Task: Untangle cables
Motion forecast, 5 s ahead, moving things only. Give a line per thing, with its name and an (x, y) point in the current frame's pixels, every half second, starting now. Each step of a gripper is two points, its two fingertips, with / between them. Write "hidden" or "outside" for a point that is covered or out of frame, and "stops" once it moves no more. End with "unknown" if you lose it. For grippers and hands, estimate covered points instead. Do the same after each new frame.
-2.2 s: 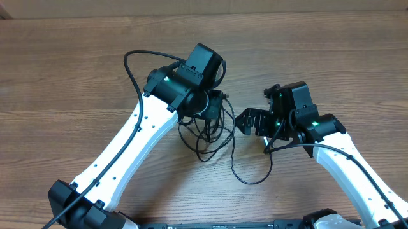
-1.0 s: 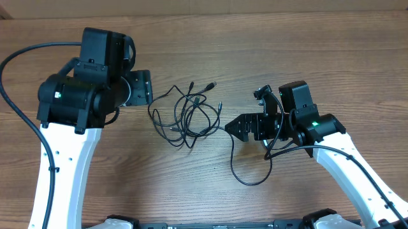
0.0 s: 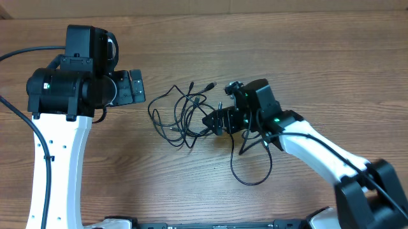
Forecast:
black cable with black plugs: (183, 113) (182, 114) (184, 112) (196, 104) (216, 76) (275, 50) (365, 82) (404, 124) hidden hidden (389, 140)
thin black USB cable: (188, 121) (187, 121) (187, 121) (194, 126) (201, 131) stops
robot's right gripper: (205, 121)/(227, 113) (191, 125)/(207, 117) (195, 130)/(195, 130) (209, 90)/(209, 90) (224, 40)/(224, 40) outside outside outside outside outside outside

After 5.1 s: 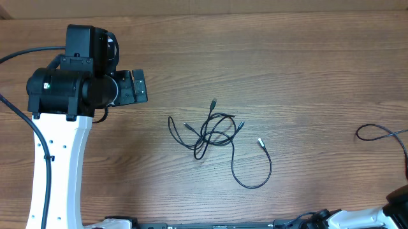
black cable with black plugs: (389, 140) (389, 140) (389, 140) (387, 145) (386, 151) (384, 156) (384, 156) (384, 156) (384, 156) hidden hidden
black cable with silver plug: (236, 149) (236, 149) (236, 149) (236, 149) (236, 149) (236, 149) (236, 149) (236, 149) (238, 142) (243, 123) (249, 105)
thin black USB cable: (201, 130) (201, 130) (201, 130) (201, 130) (201, 130) (201, 130) (201, 130) (201, 130) (202, 129) (204, 126) (206, 122)
robot's right gripper: outside (382, 76)/(402, 101) (370, 108)/(393, 134) outside outside outside (339, 92)/(359, 117) (259, 98)/(285, 114) (221, 112)/(248, 130) (220, 132)/(220, 132) (250, 60)/(250, 60)

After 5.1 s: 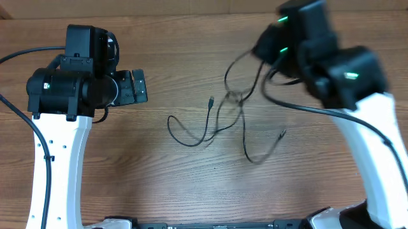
black cable with silver plug: (250, 102) (278, 48) (253, 43) (247, 65) (239, 73) (227, 69) (246, 74) (284, 79) (307, 82) (321, 84) (335, 86)
thin black USB cable: (206, 122) (223, 110) (212, 106) (213, 116) (219, 124) (223, 126) stops
robot's right gripper: (263, 43)/(263, 43) outside outside outside (238, 14)/(238, 14) outside outside outside (360, 23)/(360, 23) (370, 36)/(370, 36) (403, 24)/(403, 24)

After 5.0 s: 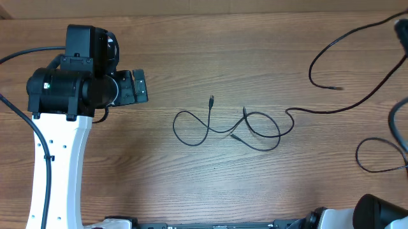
black cable with silver plug: (335, 86) (341, 95) (338, 105) (348, 101) (362, 97) (385, 91) (385, 95) (384, 102) stops
robot's right gripper: (403, 24)/(403, 24) outside (390, 59)/(390, 59) (381, 53)/(381, 53) outside outside outside outside outside (399, 79)/outside (342, 59)/(368, 78)

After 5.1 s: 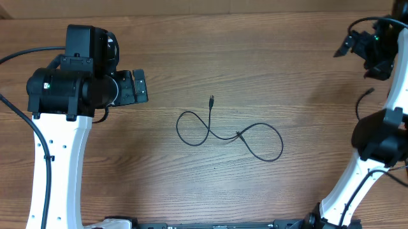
thin black USB cable: (228, 133) (228, 133) (228, 133) (228, 133) (228, 133) (228, 133) (230, 133) (254, 116) (309, 75) (363, 33) (367, 51)
robot's right gripper: (337, 55)/(365, 73) (309, 87)/(341, 101) (248, 99)/(279, 96) (211, 117)/(235, 100) (208, 133)/(228, 117) (209, 142)/(223, 130) (215, 143)/(216, 142) (241, 107)/(241, 107) outside outside outside

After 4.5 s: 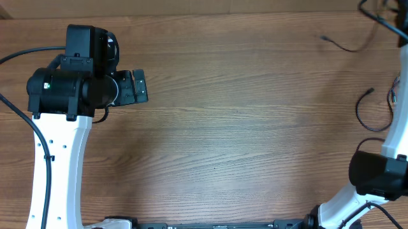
thin black USB cable: (363, 33) (367, 51) (338, 32) (331, 40) (326, 45) stops
robot's right gripper: outside outside outside (393, 10)/outside (362, 49)/(394, 66) (364, 54)/(398, 73) (320, 48)/(354, 63) (260, 80)/(296, 81) (247, 88)/(281, 88) stops

